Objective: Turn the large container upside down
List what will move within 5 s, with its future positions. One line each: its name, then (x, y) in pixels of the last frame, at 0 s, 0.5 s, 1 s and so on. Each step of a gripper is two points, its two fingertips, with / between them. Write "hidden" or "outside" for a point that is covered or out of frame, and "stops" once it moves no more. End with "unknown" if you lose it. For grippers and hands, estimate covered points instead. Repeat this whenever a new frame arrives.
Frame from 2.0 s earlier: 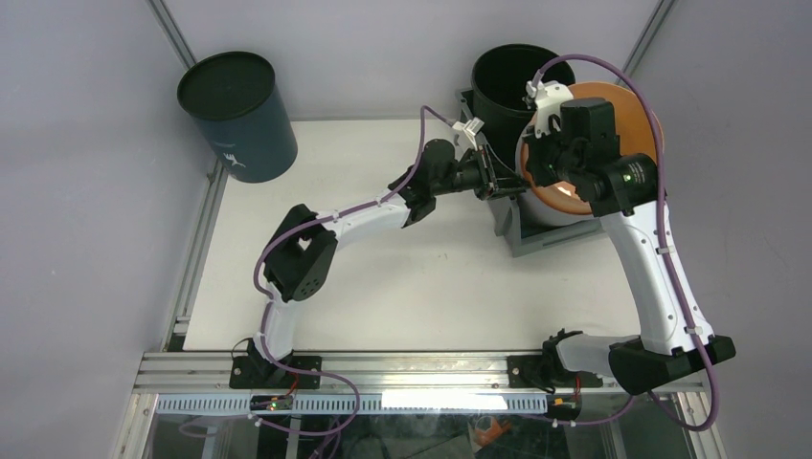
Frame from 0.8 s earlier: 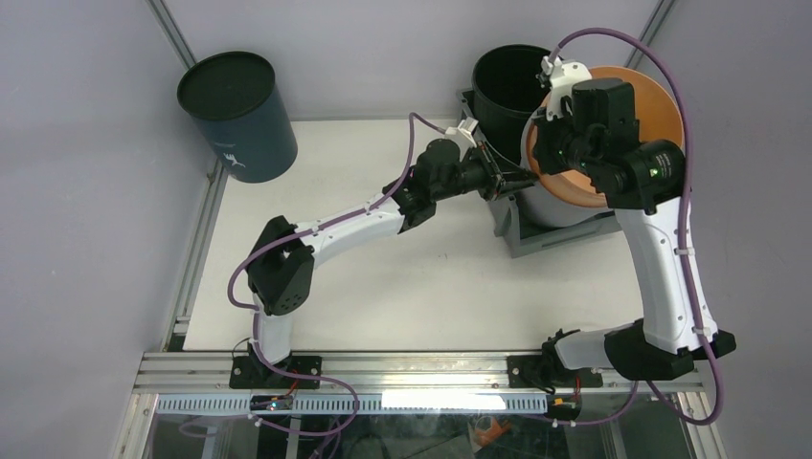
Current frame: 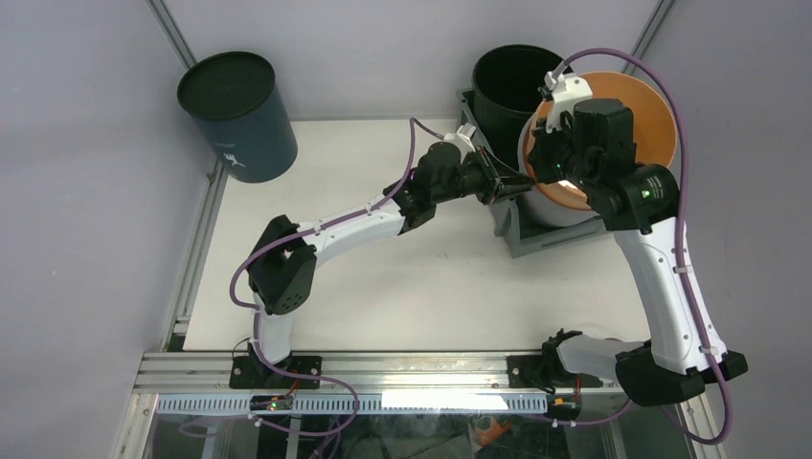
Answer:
orange bucket: (595, 145) (585, 145) (596, 119) (585, 99) (582, 86) (534, 82) (465, 100) (419, 139) (354, 196) (296, 226) (309, 228)
light grey bucket: (591, 153) (581, 156) (574, 160) stops
robot's left gripper: (533, 184)/(533, 183) (527, 189)/(528, 189) (527, 191)/(528, 190) (529, 188)/(530, 187) (522, 196)/(541, 175) (479, 191)/(503, 177) (378, 215)/(406, 202) (302, 212)/(336, 197) (259, 163)/(295, 145) (253, 167)/(286, 147) (274, 168)/(307, 150)
robot's right gripper: (529, 156)/(529, 156) (523, 156)/(523, 156) (529, 135)/(529, 135) (543, 110)/(543, 110) (565, 100)/(565, 100) (547, 84)/(547, 84) (482, 100)/(482, 100) (447, 118)/(447, 118) (374, 163)/(374, 163) (331, 192)/(331, 192) (356, 199)/(356, 199)

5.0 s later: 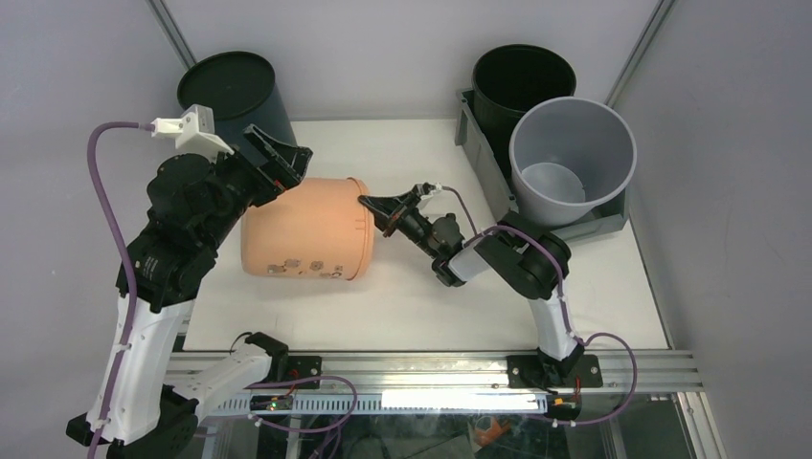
orange bucket: (310, 228) (318, 228) (317, 238) (311, 243) (318, 243) (274, 235) (242, 225) (218, 210) (203, 202) stops
robot's left gripper: (274, 168)/(308, 150) (280, 170)/(313, 152) (284, 174)/(316, 157) (293, 175)/(326, 159) (300, 177)/(332, 162) (301, 177)/(335, 166) (300, 175)/(333, 166) (299, 176)/(333, 169) (312, 181)/(345, 175) (362, 208)/(397, 205) (360, 218)/(394, 214)
robot's right gripper: (358, 199)/(358, 199) (383, 215)/(381, 221) (380, 230)/(381, 246) (369, 230)/(383, 250) (384, 233)/(404, 245) (320, 256)/(330, 260) (322, 262)/(333, 268) (288, 250)/(300, 254) (372, 202)/(401, 200) (504, 140)/(554, 143) (502, 164)/(533, 158)

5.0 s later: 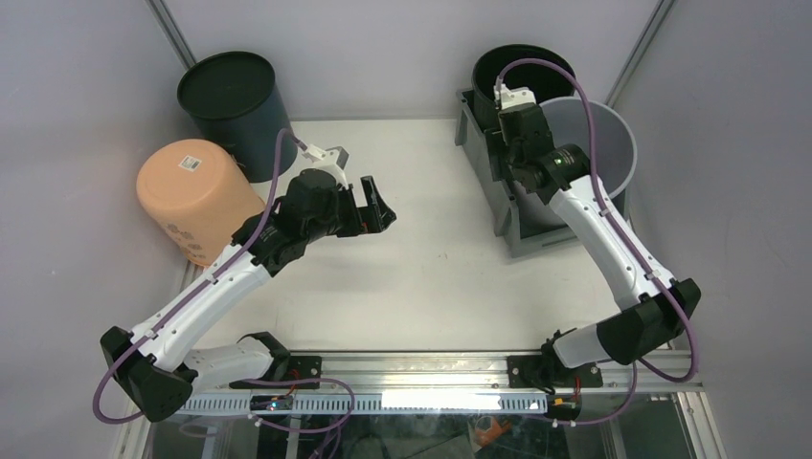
light grey bucket: (571, 161) (580, 165) (543, 136) (388, 202) (331, 225) (323, 236) (333, 231) (329, 236) (329, 237) (336, 237) (373, 234)
robot's left gripper: (359, 219)/(393, 215) (358, 218)/(392, 213) (313, 184)/(349, 173) (298, 161)/(333, 148) (299, 157)/(332, 146) (306, 164)/(338, 154) (311, 168)/(343, 157) (318, 170)/(349, 160) (322, 171)/(353, 162) (340, 171)/(367, 166) (373, 175)/(394, 169)
robot's right gripper: (505, 165)/(533, 159) (529, 160)/(531, 160) (520, 124)/(522, 124) (396, 180)/(397, 180) (355, 202)/(356, 203) (369, 209)/(369, 210) (390, 213)/(389, 214) (399, 233)/(397, 240) (407, 236)/(408, 251) (416, 247)/(425, 263) (428, 247)/(442, 261)

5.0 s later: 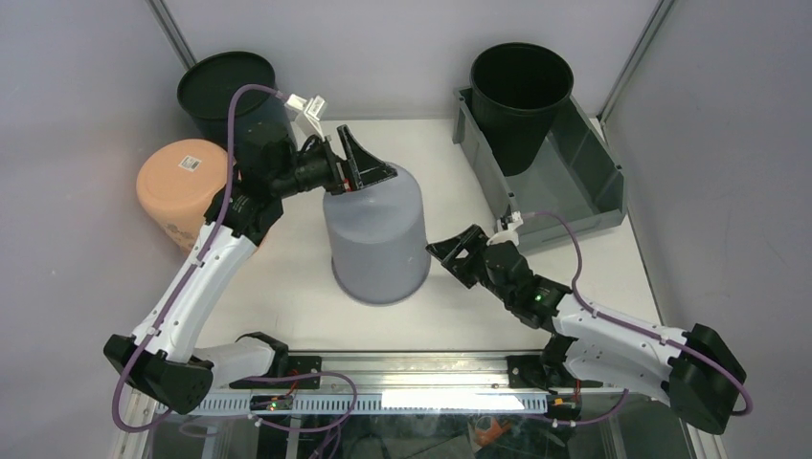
light grey bucket: (376, 233) (376, 232) (346, 191) (324, 151) (324, 136) (328, 123) (331, 116) stops
robot's left gripper: (374, 175)/(395, 170) (359, 176)/(382, 183) (337, 177)/(365, 182) (306, 173)/(340, 167) (302, 182)/(335, 175) (304, 184)/(337, 177) (306, 185)/(339, 178) (315, 191)/(348, 186) (343, 195)/(374, 192) (352, 199)/(383, 199) (349, 200)/(379, 201)
robot's right gripper: (428, 247)/(443, 261) (400, 289)/(419, 287) (355, 220)/(376, 224) (305, 221)/(324, 225) (293, 184)/(310, 192) (308, 168)/(325, 178) (310, 138)/(328, 149) (344, 141)/(373, 147) (498, 90)/(540, 104) (550, 76)/(583, 100) (553, 98)/(576, 119)

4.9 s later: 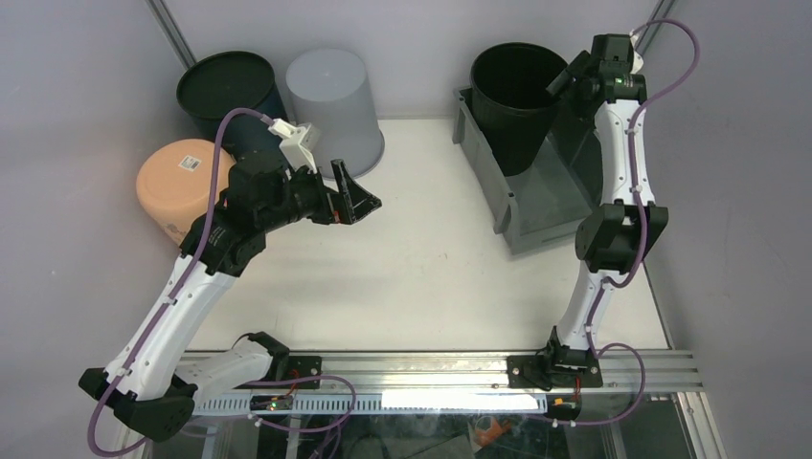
black bucket: (519, 104) (526, 108) (536, 101) (499, 104) (459, 127) (450, 142) (448, 147) (443, 158) (429, 180) (426, 184) (433, 174)
robot's left gripper: (349, 200)/(379, 201) (347, 203)/(377, 205) (374, 176)/(404, 182) (392, 129)/(421, 142) (403, 132)/(444, 141) (413, 145)/(456, 158) (351, 125)/(403, 125) (381, 139)/(398, 140) (383, 150)/(384, 150) (346, 148)/(347, 149) (376, 145)/(377, 145)
robot's right gripper: (554, 96)/(579, 119) (565, 113)/(565, 114) (592, 122)/(593, 123) (566, 97)/(567, 98) (503, 123)/(505, 123) (504, 133)/(505, 133) (504, 136)/(505, 136) (500, 142)/(501, 142) (484, 146)/(514, 147) (467, 138)/(498, 136) (400, 166)/(416, 175)

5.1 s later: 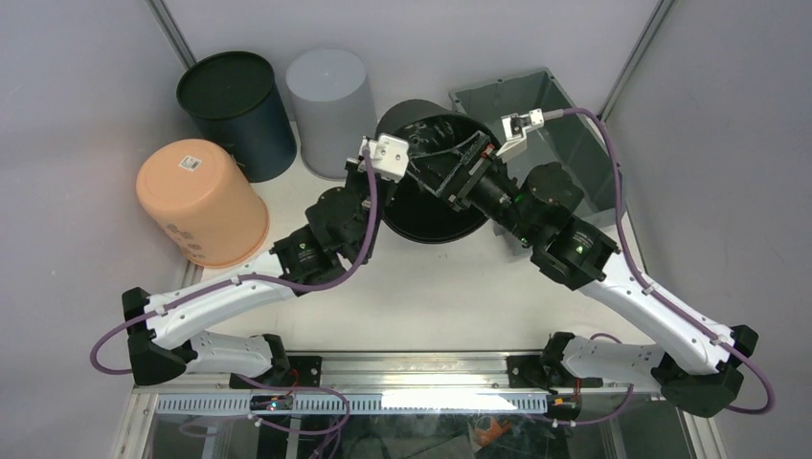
black bucket: (434, 172) (428, 179) (425, 178) (377, 164) (330, 185) (286, 205) (306, 226) (326, 234) (342, 233) (360, 231) (384, 226)
robot's left gripper: (379, 148)/(380, 148) (380, 162)/(381, 163) (387, 179)/(389, 180) (366, 175)/(411, 194) (285, 158)/(331, 168) (287, 168)/(332, 172) (293, 171)/(338, 178) (309, 173)/(356, 180) (320, 176)/(368, 186) (327, 180)/(375, 190) (336, 179)/(384, 190)
robot's right gripper: (400, 161)/(417, 172) (413, 134)/(425, 158) (400, 140)/(407, 156) (403, 154)/(404, 156) (386, 151)/(387, 152) (322, 211)/(322, 211) (346, 229)/(346, 230) (374, 238)/(374, 239) (391, 249)/(391, 249) (399, 263)/(399, 266) (411, 278)/(415, 289)

